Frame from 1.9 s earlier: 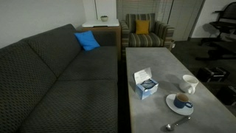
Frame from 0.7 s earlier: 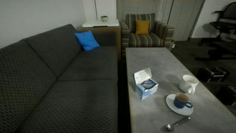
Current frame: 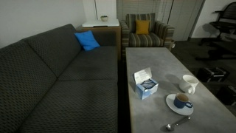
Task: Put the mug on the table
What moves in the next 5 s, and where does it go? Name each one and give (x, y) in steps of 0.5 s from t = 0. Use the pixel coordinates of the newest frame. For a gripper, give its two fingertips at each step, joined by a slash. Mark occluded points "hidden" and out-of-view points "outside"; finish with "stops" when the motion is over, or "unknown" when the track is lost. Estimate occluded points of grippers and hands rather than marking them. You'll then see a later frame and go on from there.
gripper: outside outside outside outside (224, 9)/(216, 4) (225, 27)/(217, 26) (224, 28)/(216, 26) (227, 45)/(218, 46) (220, 66)/(212, 67) (218, 66)/(210, 68) (210, 67)/(200, 70)

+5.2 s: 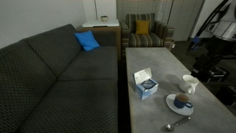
gripper: (204, 71)/(194, 75) (199, 85)/(189, 90) (198, 83)/(189, 88) (196, 87)/(187, 92) (195, 93)/(186, 98) (198, 104)/(189, 110) (196, 105)/(187, 111) (194, 104)/(185, 110) (193, 104)/(185, 109) (192, 103)/(185, 108) (189, 101)/(184, 105)

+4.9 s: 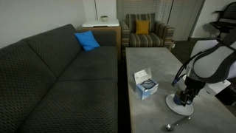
blue mug: (181, 98) (180, 96) (179, 96) (178, 96) (174, 95) (170, 95) (167, 99) (164, 103) (162, 105) (162, 106) (161, 104)
gripper: (190, 101)/(184, 105) (187, 102)/(184, 104) (186, 102)/(185, 103) (186, 102)/(184, 103) (182, 101)/(181, 102) (179, 99)/(178, 100) (173, 105)/(172, 107) (172, 108)/(171, 110) (171, 111)/(171, 113) (170, 111)/(170, 112) (170, 108)/(169, 110)

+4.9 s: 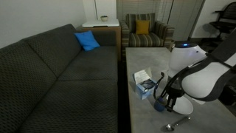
blue mug: (161, 104) (161, 103) (162, 102) (162, 101) (163, 101) (167, 105) (170, 110) stops
gripper: (170, 109)/(169, 111) (170, 108)/(170, 109) (170, 107)/(170, 108) (171, 105)/(171, 106) (173, 105)/(172, 107) (177, 109)/(177, 111) (182, 114)/(182, 116) (188, 122)/(189, 127) (186, 118)/(187, 125) (179, 107)/(181, 118) (181, 104)/(181, 113)

